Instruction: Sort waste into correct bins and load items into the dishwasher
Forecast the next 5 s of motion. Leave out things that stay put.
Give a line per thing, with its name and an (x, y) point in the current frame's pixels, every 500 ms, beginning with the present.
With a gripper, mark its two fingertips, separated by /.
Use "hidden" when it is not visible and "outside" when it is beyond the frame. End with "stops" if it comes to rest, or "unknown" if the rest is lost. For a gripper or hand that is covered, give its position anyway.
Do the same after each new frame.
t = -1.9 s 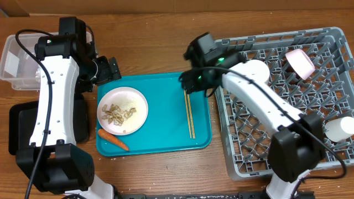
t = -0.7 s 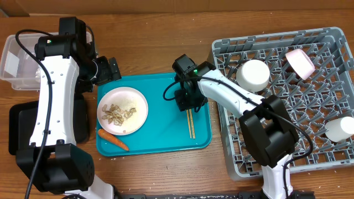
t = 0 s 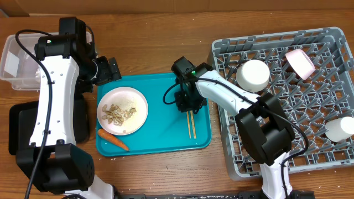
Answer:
wooden chopstick: (187, 109) (187, 109) (187, 109) (202, 106) (225, 102) (234, 108) (231, 113) hidden hidden hidden hidden
wooden chopstick: (191, 109) (193, 109) (194, 108) (195, 108) (195, 108) (195, 108) (195, 108) (195, 108) (195, 108) (197, 108) (210, 97)
robot's right gripper: (182, 110)/(189, 109) (189, 110)/(193, 110) (188, 113)/(188, 113) (197, 87)/(197, 87) (239, 95)/(239, 95) (235, 110)/(235, 110) (231, 106)/(238, 105) (211, 76)/(226, 74) (191, 103)/(203, 100) (197, 110)/(202, 109) (202, 108)/(202, 108)

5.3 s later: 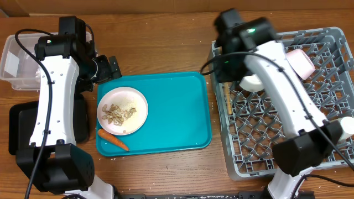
wooden chopstick: (226, 80) (231, 103) hidden hidden hidden hidden hidden hidden hidden hidden hidden
pale pink plate: (122, 111) (122, 111) (122, 111) (122, 111) (122, 111) (122, 111) (122, 111) (123, 111) (124, 110) (122, 110) (107, 109)
rice and peanut shells: (119, 114) (119, 114) (119, 114) (119, 114) (119, 114) (119, 114) (119, 114) (121, 114) (122, 114) (121, 113) (105, 112)
robot's left gripper: (94, 87)/(120, 76) (93, 87)/(120, 76) (94, 87)/(120, 76) (111, 88)/(137, 79) (134, 99)/(156, 93) (141, 98)/(161, 93) (143, 104)/(163, 99) (145, 105)/(163, 101) (148, 106)/(149, 106) (147, 106)/(147, 106) (144, 103)/(144, 103)
robot's right gripper: (226, 80)/(226, 80) (231, 105)/(231, 105) (225, 87)/(238, 86) (258, 48)/(277, 51) (295, 46)/(314, 58) (293, 47)/(312, 58) stops

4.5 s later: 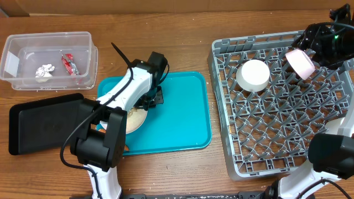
pale pink plate: (122, 109) (105, 109) (89, 108) (72, 109) (59, 111) (60, 107) (57, 103) (56, 101) (55, 100) (65, 99) (128, 86)
rice and peanut shells: (121, 113) (104, 112) (87, 111) (70, 112) (55, 120) (57, 126) (60, 127) stops
robot's left gripper: (147, 106)/(147, 106) (144, 102)/(144, 102) (128, 99)/(129, 99) (96, 93)/(96, 93) (78, 93)/(78, 93) (64, 90)/(64, 90) (56, 88)/(56, 88) (54, 88)/(54, 87) (53, 85)/(53, 84) (62, 86)/(62, 86) (137, 74)/(137, 74)

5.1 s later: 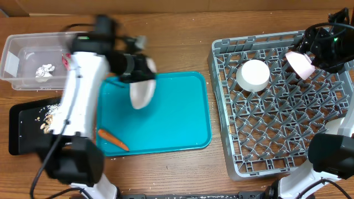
pale pink plate: (143, 83) (157, 88) (160, 90) (160, 90) (160, 90) (161, 94) (191, 57) (247, 30) (308, 29) (318, 54) (327, 77)
robot's left gripper: (155, 76)/(155, 76) (177, 87)/(185, 89) (140, 78)/(160, 78) (67, 89)/(90, 72) (62, 91)/(84, 73) (62, 91)/(84, 73) (62, 90)/(84, 72) (62, 89)/(83, 71) stops
robot's right gripper: (292, 52)/(311, 64) (292, 52)/(311, 64) (287, 32)/(306, 41) (193, 51)/(213, 49) (178, 87)/(193, 85) (183, 93)/(184, 93) (207, 59)/(207, 59) (305, 28)/(305, 28) (340, 42)/(340, 42) (352, 69)/(352, 69) outside

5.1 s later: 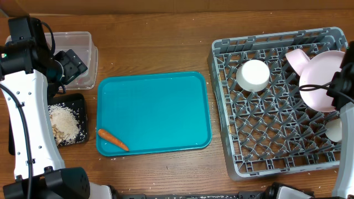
pale pink plate: (329, 81) (309, 86) (301, 92) (299, 95) stops
carrot: (113, 139) (113, 139) (113, 139) (113, 139) (113, 139) (113, 139) (114, 138) (117, 137) (112, 127) (83, 120) (67, 117)
robot's left gripper: (59, 88)/(82, 70) (59, 88)/(82, 70) (59, 88)/(82, 69) (60, 92)/(83, 72) (79, 113)/(103, 96) (103, 134)/(125, 119) (106, 143)/(125, 128) (111, 135)/(118, 129) (105, 123)/(108, 121) (65, 112)/(67, 109) (59, 115)/(61, 112)
robot's right gripper: outside (337, 96)/(337, 96) (297, 90)/(302, 90) (272, 76)/(292, 78) (239, 69)/(257, 69) (242, 73)/(259, 72) (242, 74)/(260, 73) (243, 74)/(261, 74) stops

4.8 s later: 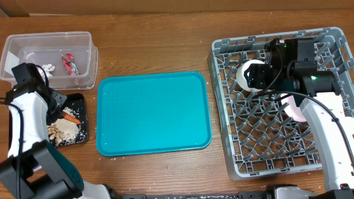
rice and peanut shells: (60, 125) (60, 125) (60, 125) (60, 125) (60, 125) (60, 125) (60, 122) (61, 114) (63, 109) (65, 103) (65, 103)
carrot: (65, 116) (69, 118) (70, 118) (70, 118) (70, 118) (70, 118) (70, 116) (71, 110) (72, 104) (74, 98) (74, 98)
black tray: (49, 124) (49, 124) (49, 124) (49, 124) (49, 124) (49, 123) (48, 119) (49, 112) (51, 106) (53, 100) (53, 100)
clear plastic bin: (49, 61) (49, 61) (49, 61) (49, 61) (49, 61) (49, 61) (49, 61) (49, 60) (49, 57) (50, 52) (50, 52)
robot's left gripper: (57, 114)/(59, 110) (62, 118)/(64, 115) (61, 123)/(68, 114) (55, 135)/(60, 127) (47, 156)/(47, 156) (47, 159)/(47, 158) (50, 150)/(50, 150) (51, 139)/(51, 139) (51, 132)/(51, 132) (57, 129)/(58, 128) (51, 123)/(51, 123)

